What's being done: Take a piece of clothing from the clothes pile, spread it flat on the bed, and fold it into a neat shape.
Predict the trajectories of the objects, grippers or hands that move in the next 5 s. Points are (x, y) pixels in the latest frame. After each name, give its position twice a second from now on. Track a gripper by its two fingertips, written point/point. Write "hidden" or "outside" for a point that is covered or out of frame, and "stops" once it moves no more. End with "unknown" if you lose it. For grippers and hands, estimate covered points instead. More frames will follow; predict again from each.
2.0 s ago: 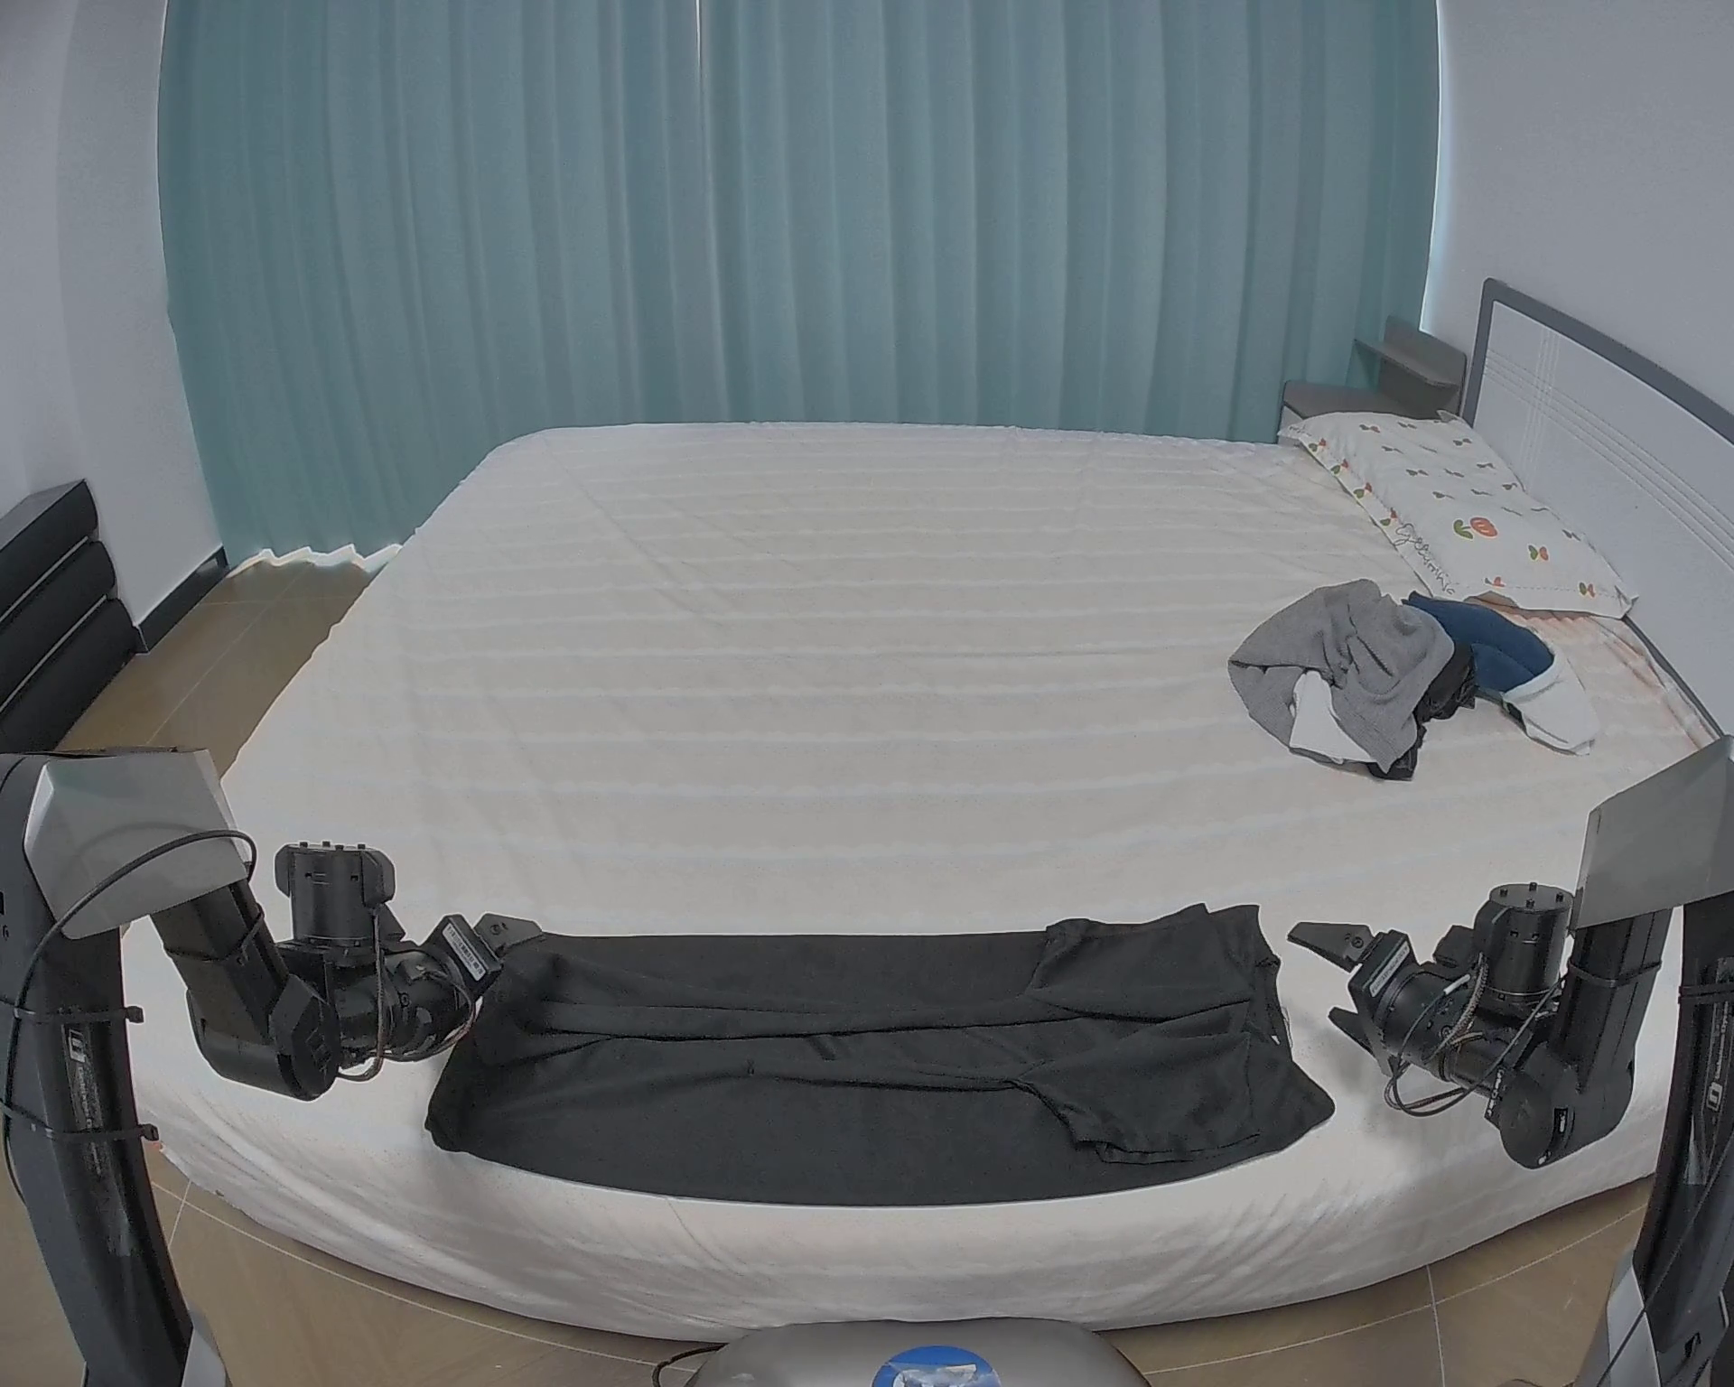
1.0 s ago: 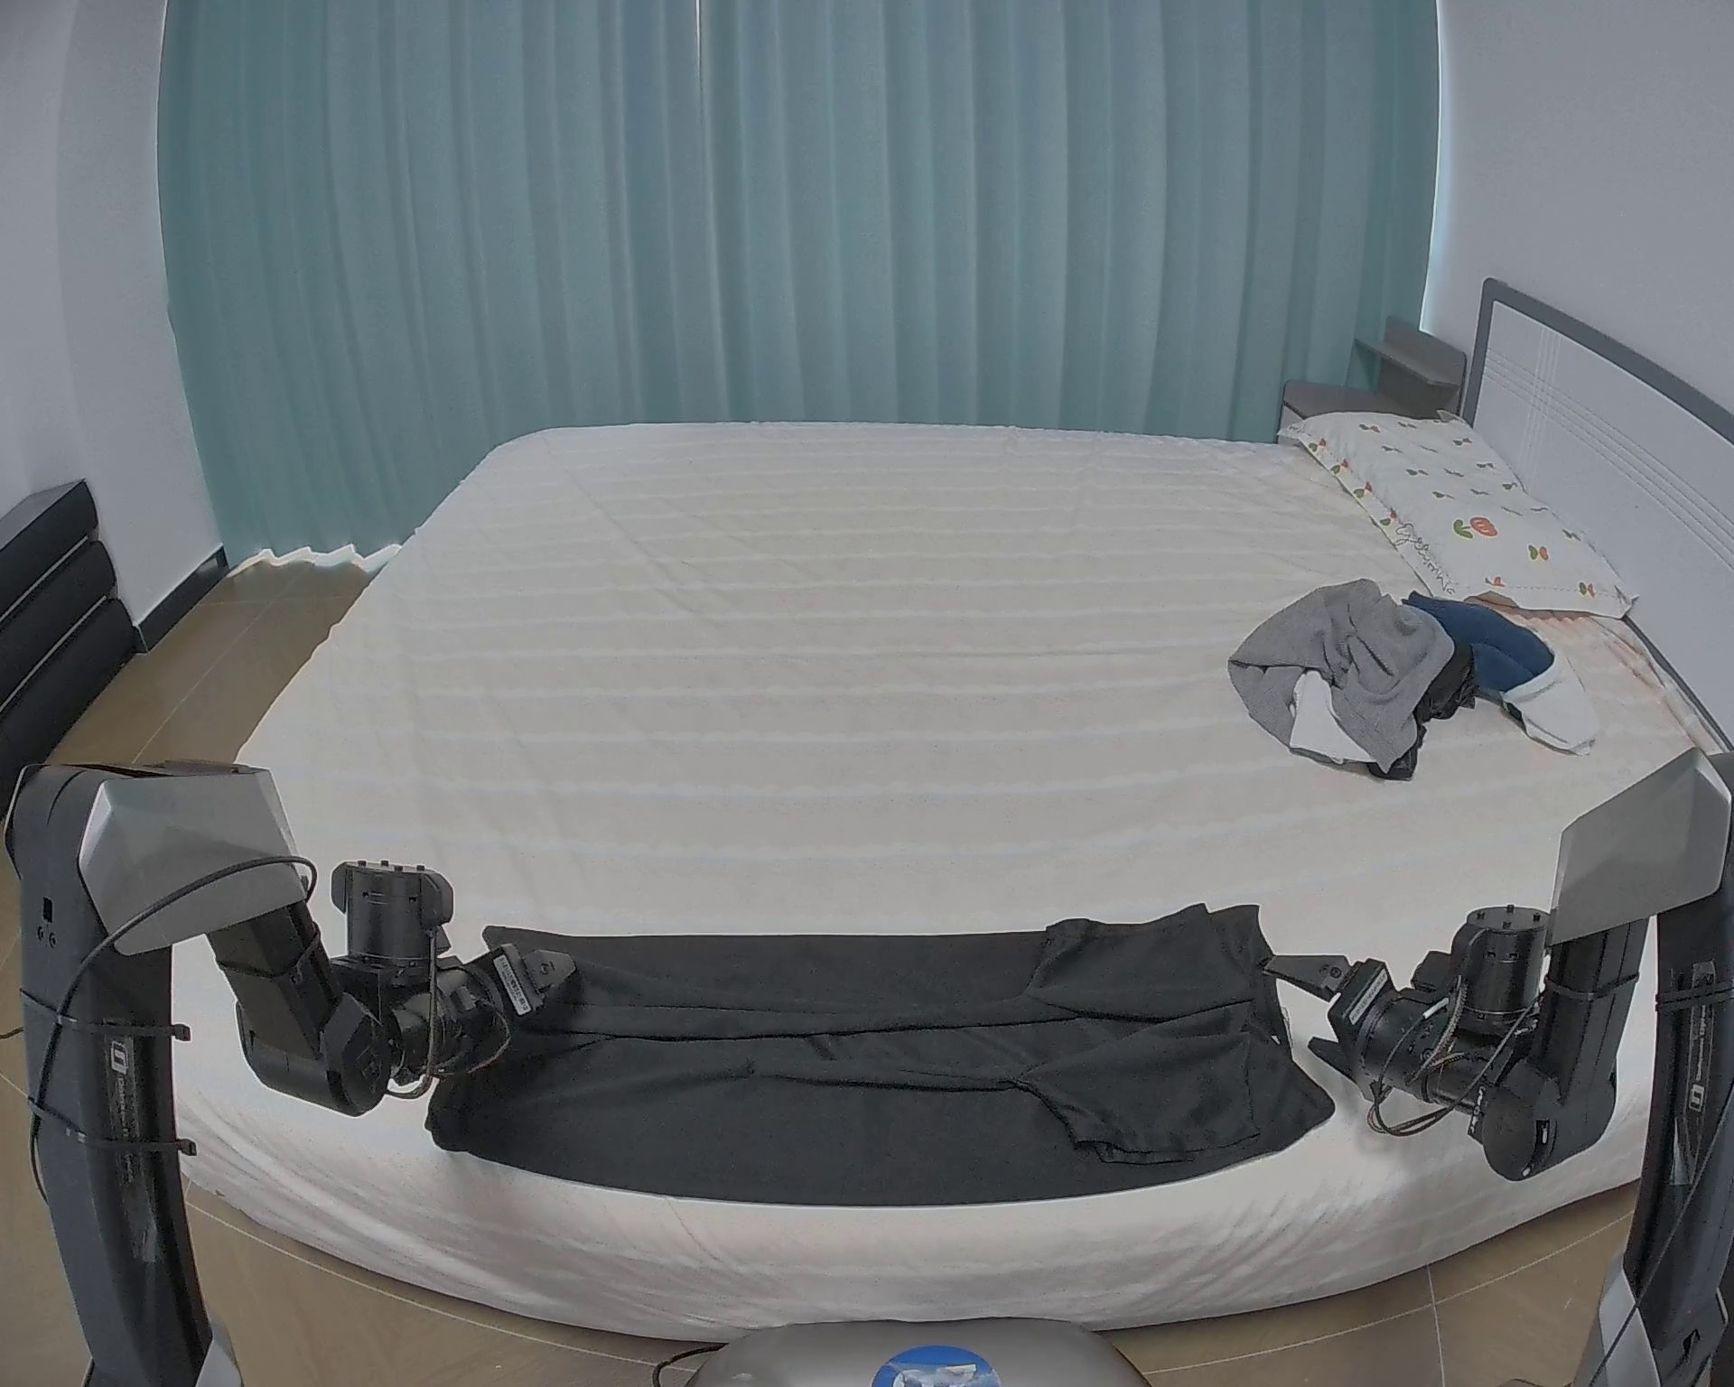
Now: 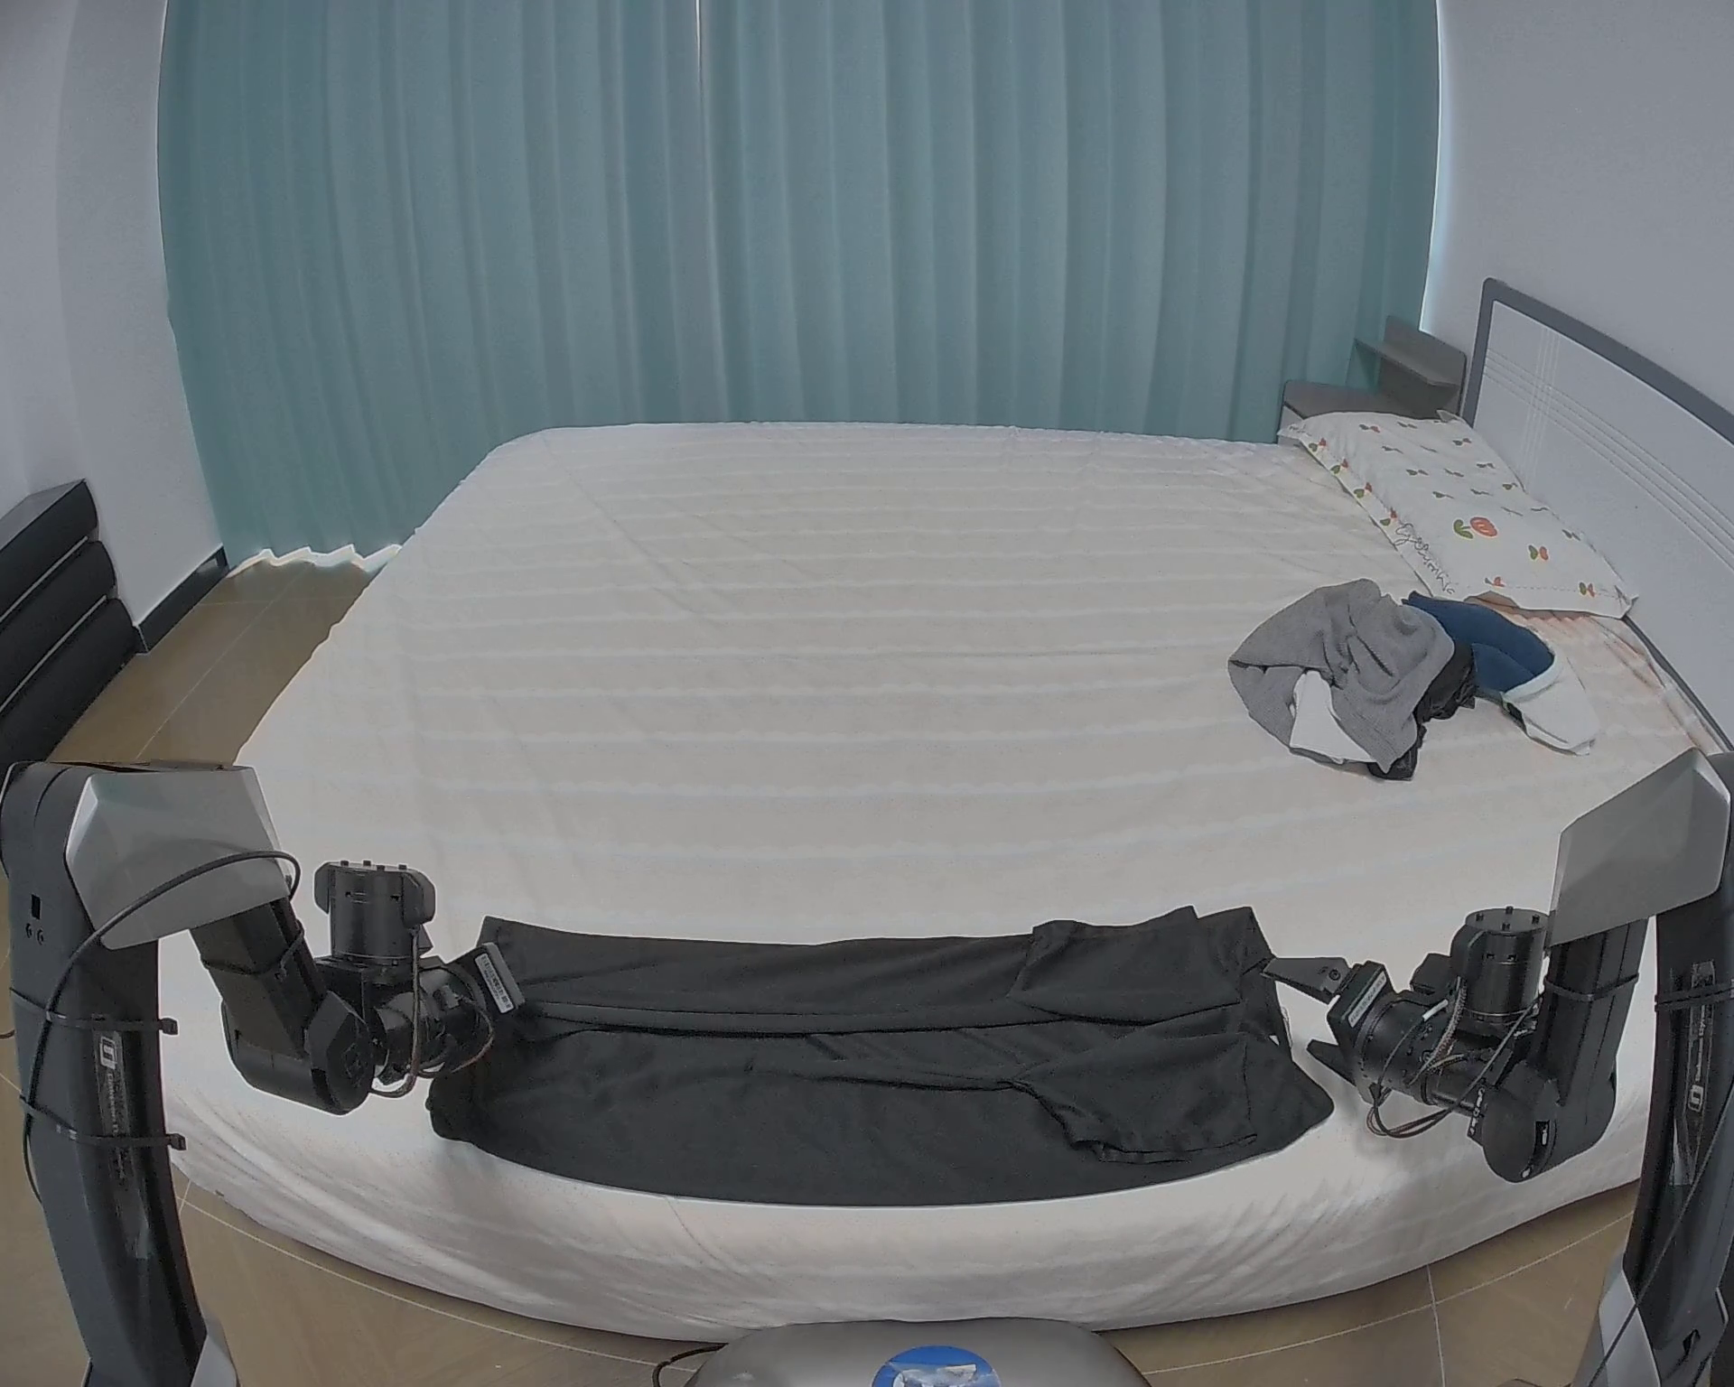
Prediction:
black garment: (881, 1059) (878, 1059) (875, 1055) (855, 1052) (822, 1058) (779, 1069) (733, 1081) (726, 1084) (726, 1084) (732, 1051) (772, 1041)
robot's left gripper: (494, 990)/(501, 986) (491, 983)/(499, 978) (507, 950)/(514, 945) (518, 940)/(525, 934) (649, 940)/(660, 936) (816, 960)/(828, 955) (835, 984)/(870, 968) (737, 1042)/(853, 979) (615, 1060)/(696, 973) (573, 1080)/(646, 989) (569, 1046)/(630, 944)

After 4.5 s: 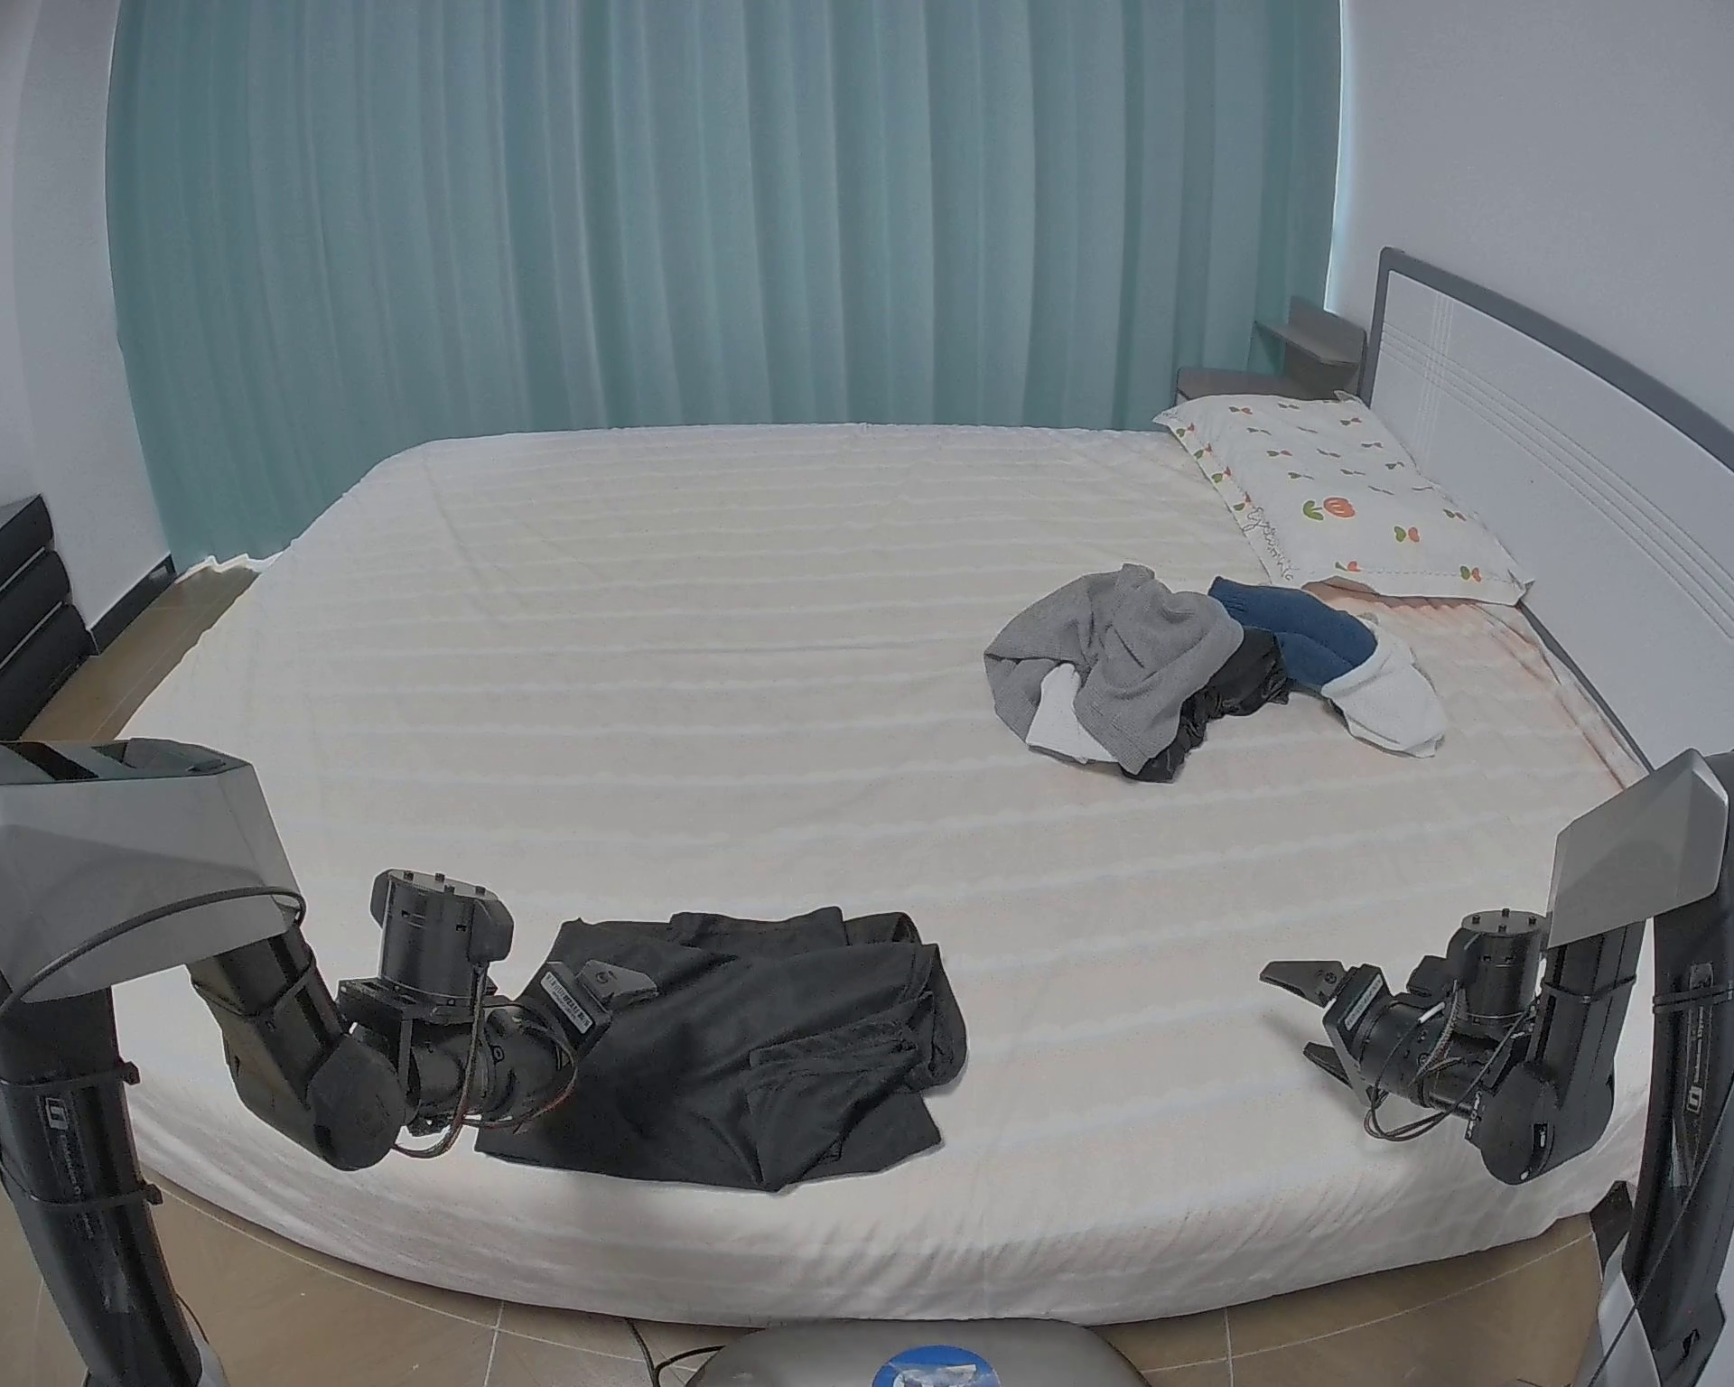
black garment: (732, 1051) (772, 1041) (813, 1030) (863, 1026) (929, 1031) (995, 1036) (1008, 1037) (1010, 1035) (1014, 1047) (1017, 1061) (1020, 1071)
robot's left gripper: (573, 1080)/(646, 989) (569, 1046)/(630, 944) (557, 1034)/(613, 930) stops
robot's right gripper: (1271, 961)/(1311, 1037) (1269, 961)/(1310, 1036) (1256, 951)/(1301, 1025) (1171, 970)/(1247, 1018) (1067, 973)/(1177, 981) (1073, 966)/(1193, 947) (1060, 1029)/(1180, 983) (1175, 1077)/(1289, 1029) (1252, 1048)/(1356, 1019) (1214, 923)/(1302, 953) (1161, 884)/(1230, 944)

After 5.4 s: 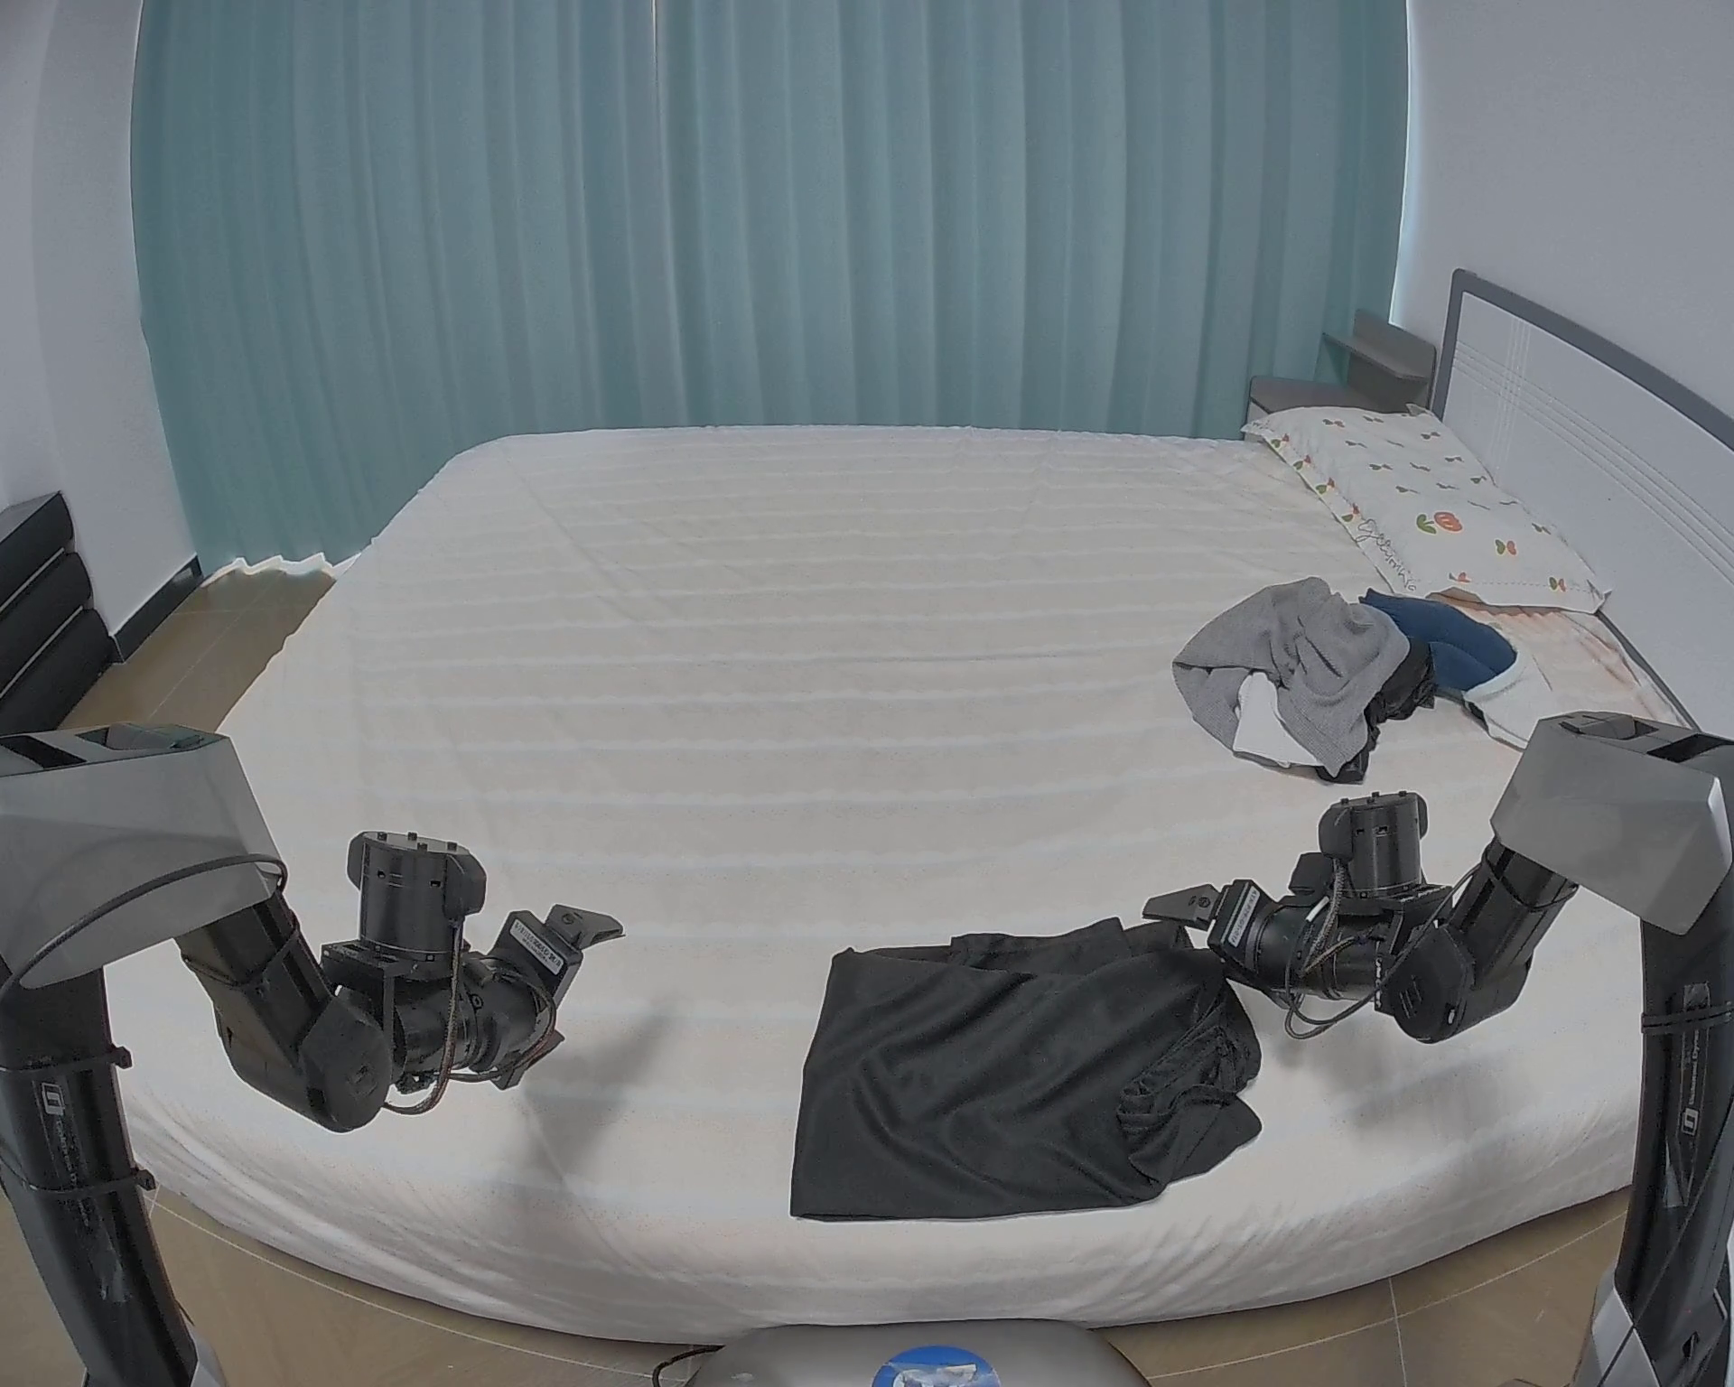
robot's right gripper: (1151, 898)/(1220, 956) (1198, 903)/(1202, 906) (1205, 890)/(1211, 896) (1173, 903)/(1251, 944) (1127, 1038)/(1224, 993) (1147, 1074)/(1178, 1055) (1238, 1086)/(1243, 1083) (1249, 1101)/(1314, 1065) (1228, 1100)/(1309, 1090) (1241, 1112)/(1267, 1111) (1271, 1128)/(1278, 1128)

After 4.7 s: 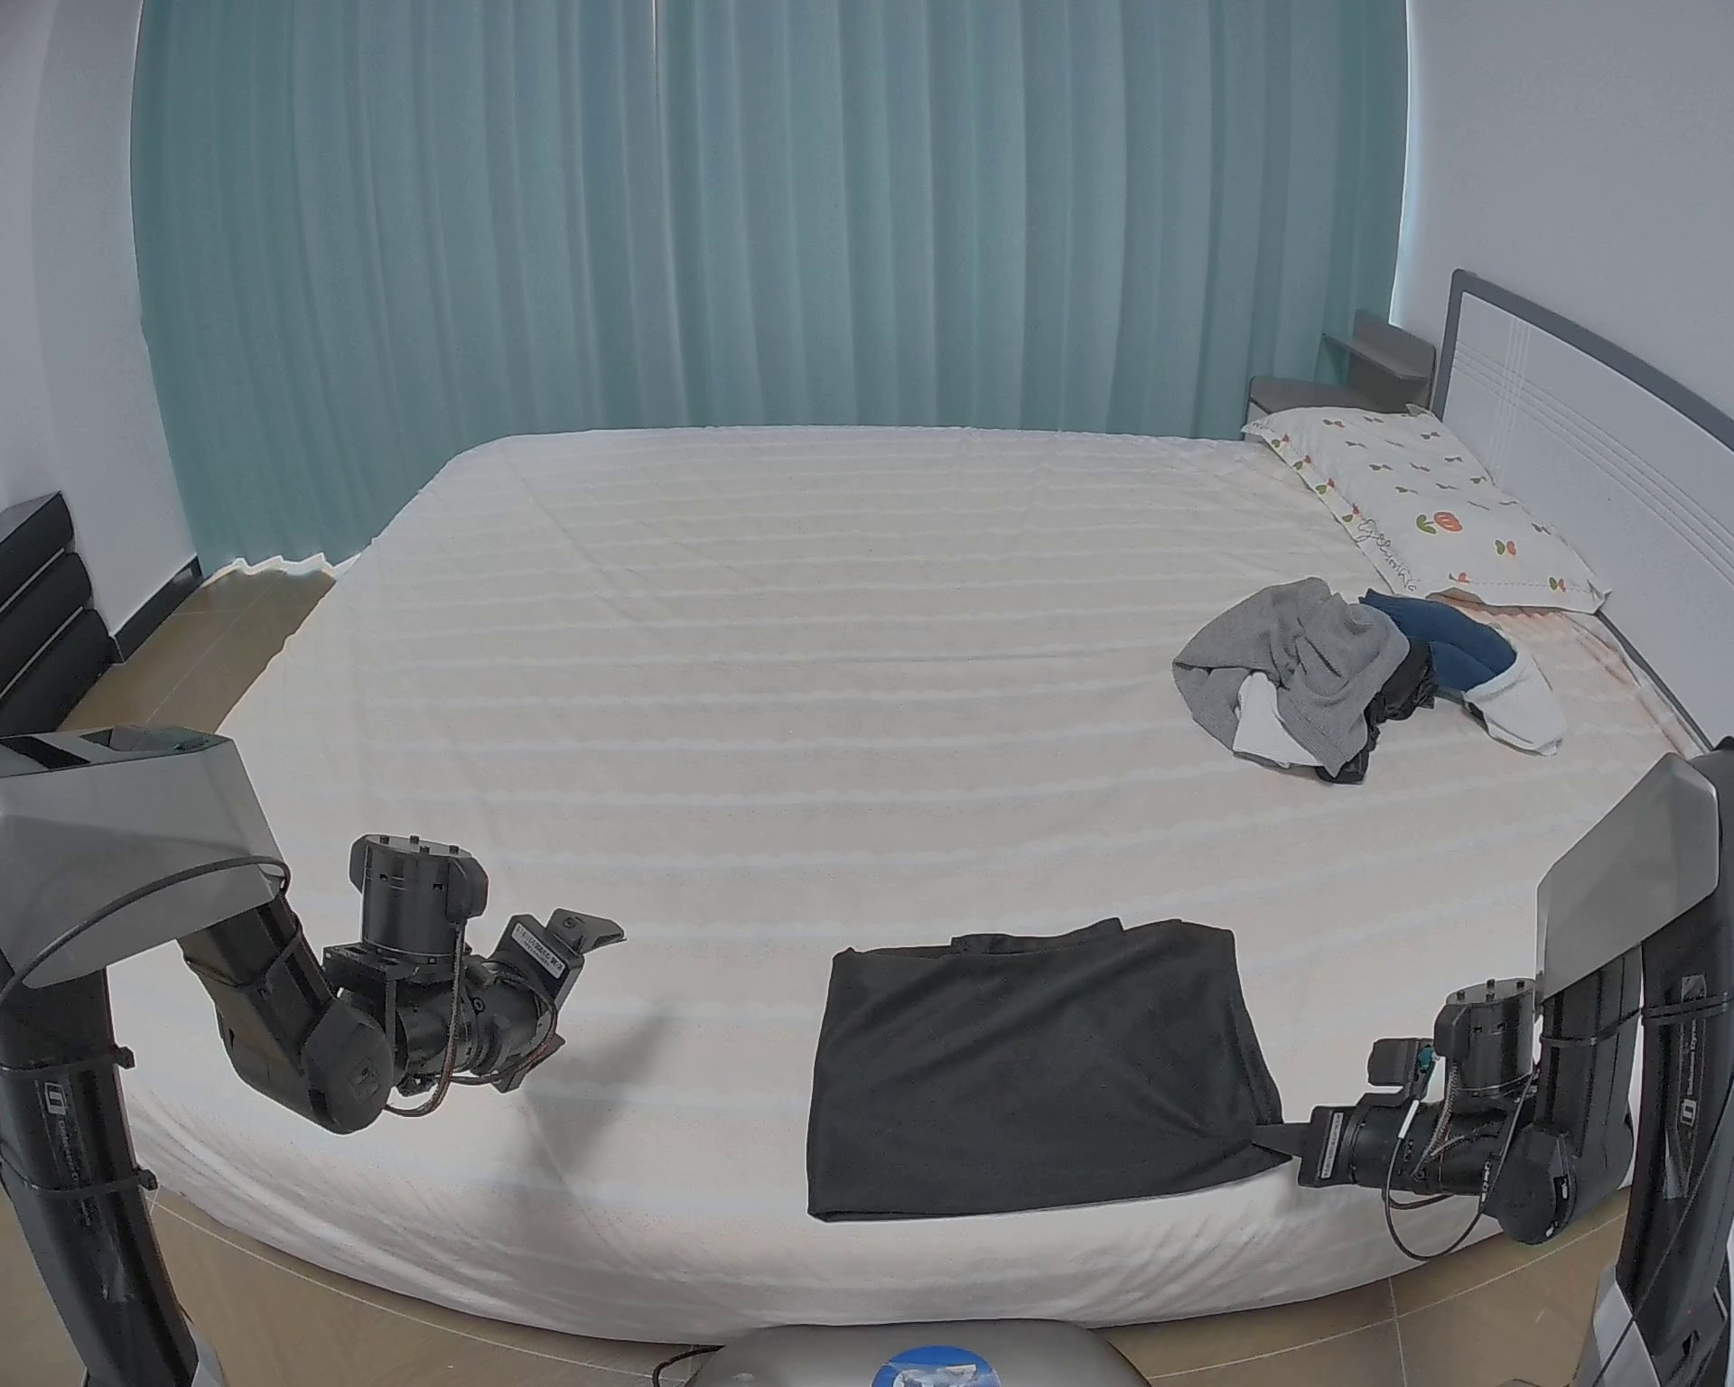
black garment: (1038, 1073) (1041, 1076) (1045, 1084) (1051, 1113) (1051, 1113) (1051, 1113) (1051, 1113) (1047, 1087) (1035, 1077) (946, 1080) (902, 1091)
robot's left gripper: (560, 1038)/(618, 937) (560, 1038)/(617, 936) (558, 1039)/(616, 937) (559, 1041)/(618, 940) (559, 1040)/(618, 939) (559, 1040)/(618, 939) (560, 1040)/(618, 938) (560, 1040)/(618, 938) (570, 1049)/(630, 948) (630, 1038)/(705, 945) (656, 981)/(751, 921)
robot's right gripper: (1262, 1125)/(1266, 1125) (1252, 1107)/(1302, 1110) (1216, 956)/(1277, 992) (1207, 935)/(1248, 967) (1250, 948)/(1253, 951) (1247, 927)/(1282, 964) (1248, 908)/(1292, 968) (1251, 901)/(1290, 967) (1248, 903)/(1288, 969) (1231, 918)/(1276, 983) (1173, 1005)/(1235, 1054)

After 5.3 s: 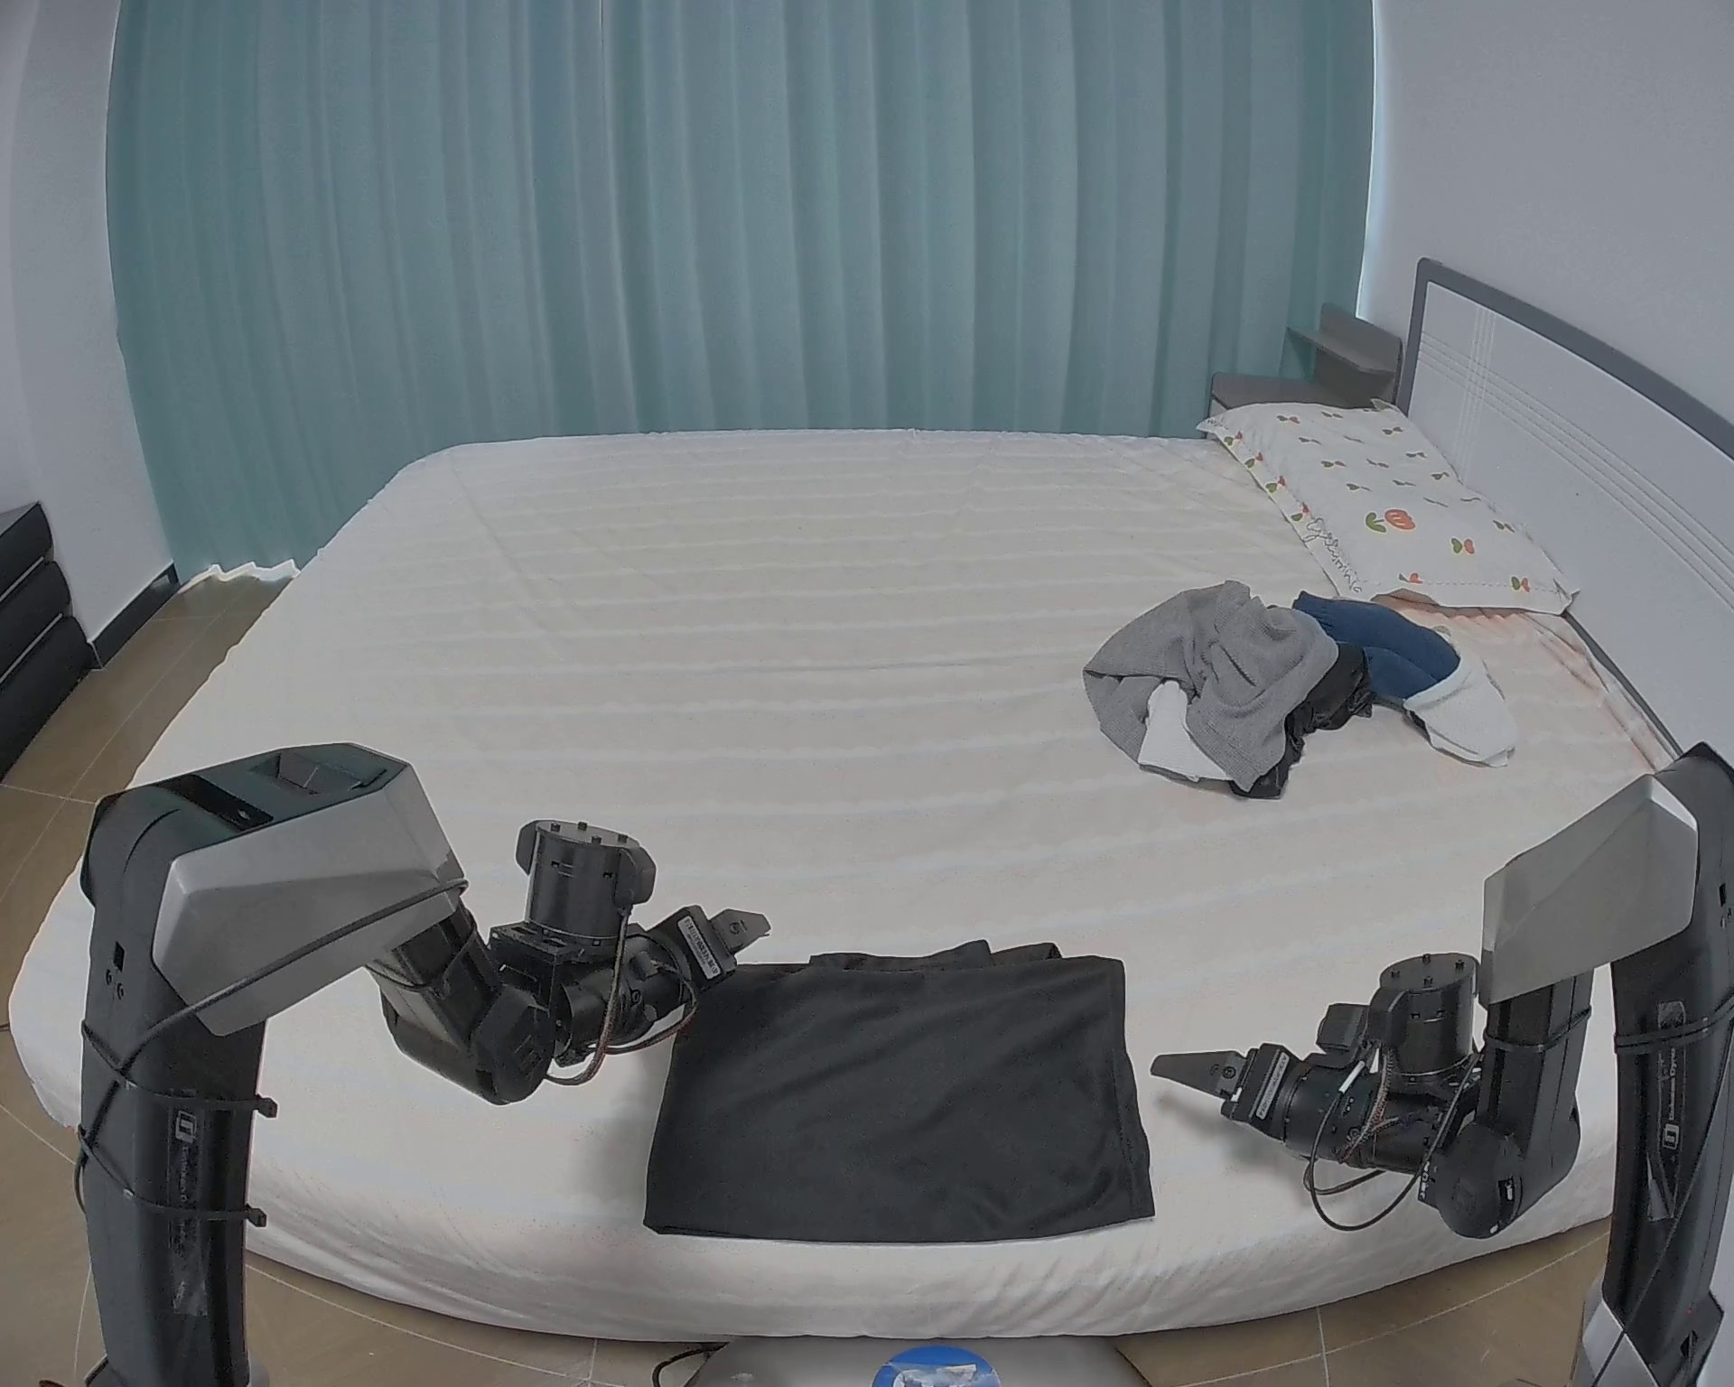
robot's left gripper: (668, 988)/(762, 931) (692, 965)/(698, 962) (675, 969)/(680, 966) (672, 973)/(677, 970) (664, 987)/(669, 984) (662, 985)/(667, 982) (662, 985)/(667, 982) (649, 994)/(675, 976) (611, 1005)/(694, 931) (606, 992)/(683, 911) (605, 991)/(682, 910)
robot's right gripper: (1159, 1055)/(1226, 1098) (1141, 1097)/(1214, 1130) (1101, 1120)/(1180, 1138) (1146, 1164)/(1155, 1164) (1163, 1161)/(1168, 1161) (1099, 1130)/(1179, 1131) (1102, 1159)/(1133, 1159) (1143, 1174)/(1150, 1174) (1106, 1056)/(1184, 1073) (1055, 942)/(1131, 978) (1043, 930)/(1118, 968)

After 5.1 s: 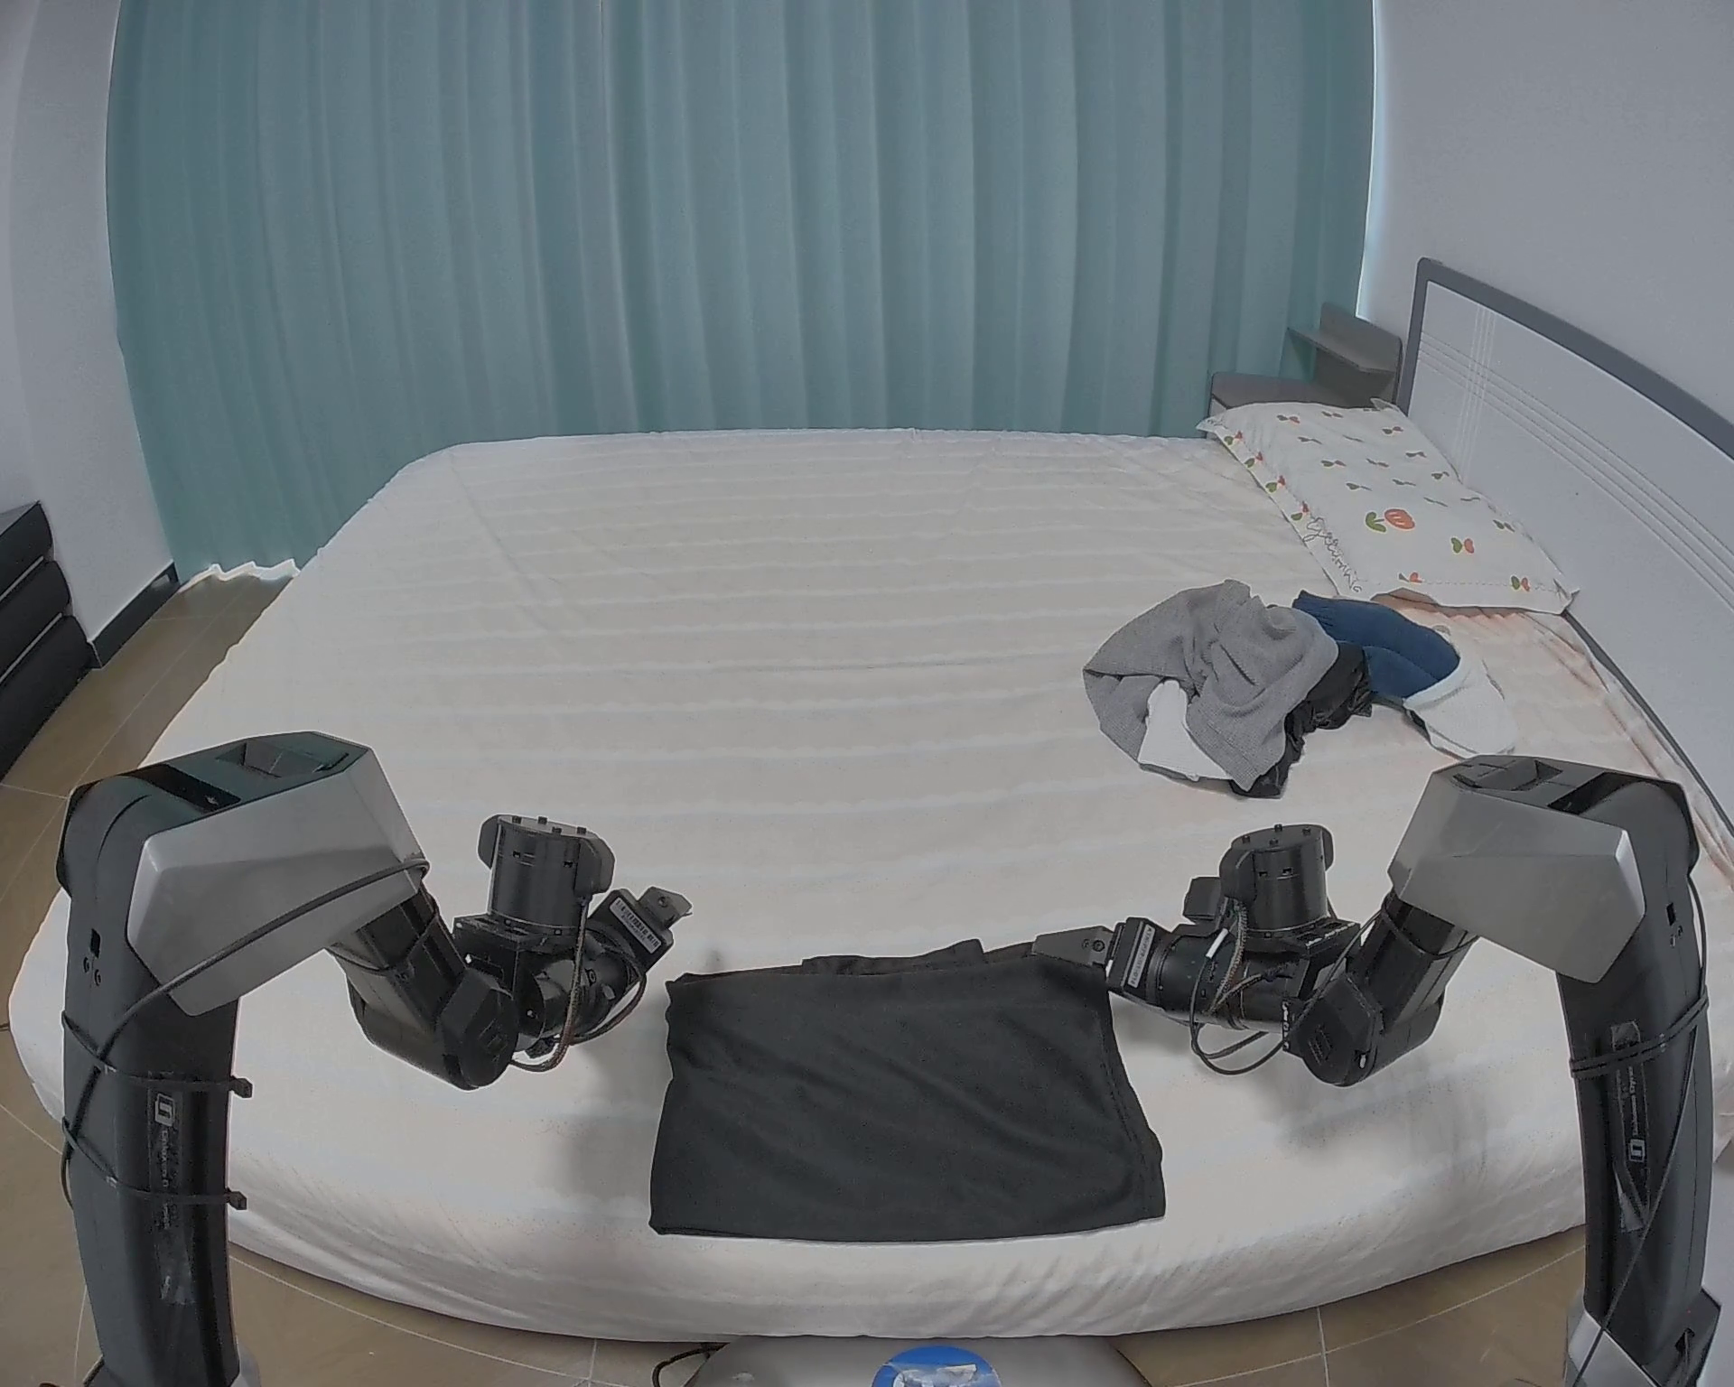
black garment: (902, 1097) (904, 1095) (905, 1094) (905, 1094) (906, 1081) (907, 1064) (908, 1054) (906, 1054) (901, 1052) (911, 1054) (924, 1056)
robot's left gripper: (605, 991)/(682, 910) (605, 991)/(682, 910) (605, 991)/(683, 911) (605, 992)/(683, 912) (612, 1018)/(696, 943) (637, 1036)/(738, 990) (681, 1037)/(762, 1006) (711, 1042)/(718, 1040) (705, 1041)/(712, 1039) (694, 1033)/(700, 1030) (692, 1033)/(698, 1030)
robot's right gripper: (1045, 932)/(1116, 968) (1097, 944)/(1101, 947) (1111, 934)/(1115, 936) (1096, 903)/(1165, 958) (1165, 882)/(1211, 966) (1170, 910)/(1215, 993) (1169, 913)/(1214, 995) (1169, 914)/(1214, 996) (1169, 916)/(1214, 998) (1168, 916)/(1214, 999) (1137, 930)/(1186, 1009)

